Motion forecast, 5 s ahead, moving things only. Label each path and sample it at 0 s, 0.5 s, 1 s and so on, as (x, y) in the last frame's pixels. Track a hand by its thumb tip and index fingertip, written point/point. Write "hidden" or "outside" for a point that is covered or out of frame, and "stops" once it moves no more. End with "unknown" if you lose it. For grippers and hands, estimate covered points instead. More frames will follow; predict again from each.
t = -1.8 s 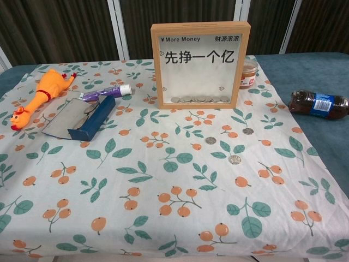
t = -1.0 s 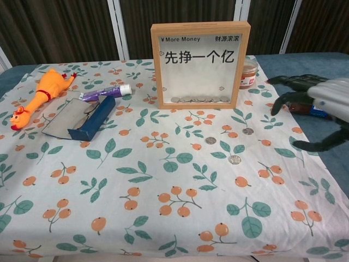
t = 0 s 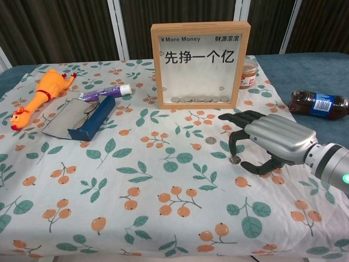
silver coin: (234, 159) (234, 159) (235, 159) (235, 160) (234, 154) (228, 99) (222, 26) hidden (214, 8) (215, 15) (212, 20)
right robot hand: (242, 163)/(233, 155) (240, 164)/(233, 157) (237, 163)/(232, 160) (234, 162)/(231, 160) (232, 157)/(232, 154) (227, 103)/(229, 99) (222, 29)/(223, 26) outside (216, 11)/(214, 5) (216, 18)/(214, 12) (214, 22)/(213, 16)

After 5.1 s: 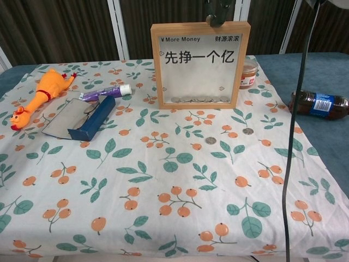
silver coin: (212, 20) (212, 19) (211, 19) (211, 20) (212, 20) (210, 84) (210, 99) stops
right robot hand: (214, 22)/(212, 16) (214, 22)/(213, 16) (214, 23)/(212, 16) (214, 23)/(211, 16) (214, 23)/(212, 16) (214, 22)/(210, 15) (213, 20)/(210, 10) (236, 67)/(224, 55) (228, 134)/(217, 124) (216, 146)/(208, 137) (215, 145)/(209, 138)

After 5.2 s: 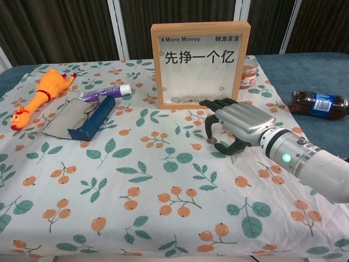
silver coin: (212, 141) (212, 141) (211, 141) (210, 141) (209, 139) (204, 132) hidden hidden hidden hidden (209, 19)
right robot hand: (215, 145)/(210, 139) (216, 144)/(211, 139) (214, 144)/(209, 140) (212, 143)/(209, 139) (210, 141)/(208, 138) (204, 134)/(204, 131) outside outside outside (208, 8)/(206, 6) (209, 20)/(209, 15)

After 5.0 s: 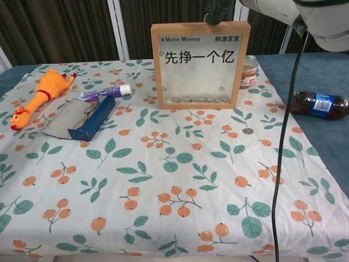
silver coin: (209, 19) (202, 59) (196, 98) stops
right robot hand: (209, 20)/(209, 15) (210, 21)/(208, 14) (201, 13)/(192, 4) (229, 63)/(219, 48) (257, 110)/(249, 94) (266, 128)/(261, 117) (257, 133)/(252, 124) (252, 136)/(247, 128) (251, 136)/(246, 130) (249, 134)/(245, 131) (246, 135)/(245, 130)

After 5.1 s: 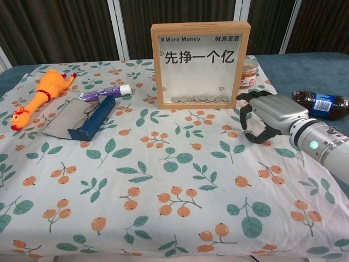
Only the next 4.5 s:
silver coin: (248, 132) (247, 129) (246, 116) (236, 44) hidden (201, 5) (203, 15) (205, 22) (194, 68) (187, 99)
right robot hand: (246, 135)/(244, 129) (245, 131)/(245, 128) (243, 117)/(243, 114) (234, 45)/(236, 42) outside (201, 9)/(201, 2) (203, 19)/(202, 12) (205, 25)/(203, 18) (206, 20)/(202, 12) (263, 25)/(256, 3)

